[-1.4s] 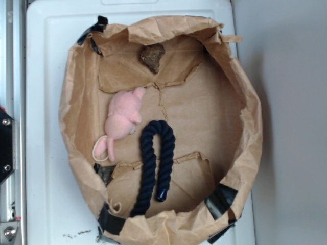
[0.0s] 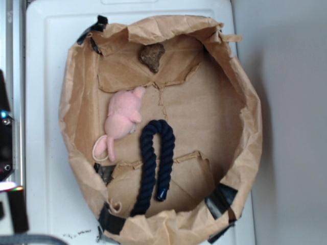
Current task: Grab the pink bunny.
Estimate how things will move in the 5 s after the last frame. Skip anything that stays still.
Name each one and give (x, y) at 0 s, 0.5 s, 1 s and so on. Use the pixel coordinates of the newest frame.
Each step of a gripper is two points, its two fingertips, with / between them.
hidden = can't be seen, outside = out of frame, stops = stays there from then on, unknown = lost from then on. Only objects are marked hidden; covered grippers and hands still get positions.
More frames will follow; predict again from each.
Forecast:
black robot gripper: outside (38, 197)/(33, 138) (84, 170)/(78, 111) (130, 143)/(123, 84) (132, 140)/(121, 82) (134, 137)/(119, 80) (133, 139)/(114, 84) (130, 142)/(109, 89) (138, 141)/(117, 93) (145, 140)/(128, 95) (153, 136)/(139, 100)

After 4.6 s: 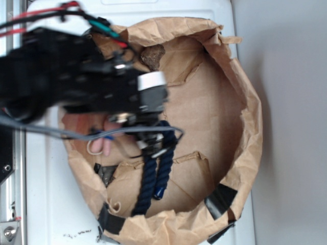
pink plush bunny: (121, 117) (124, 119) (124, 129) (126, 132) (126, 132) (126, 132) (126, 132) (126, 132) (126, 132) (131, 125) (131, 122)
black robot gripper: (147, 140)/(130, 96) (153, 135)/(140, 100) (153, 131)/(143, 105) (162, 120)/(149, 83) (188, 111)/(169, 66) (187, 119)/(166, 68) (157, 134)/(139, 82) (135, 148)/(120, 95) (127, 163)/(113, 111) (128, 159)/(119, 118) (127, 148)/(121, 119)

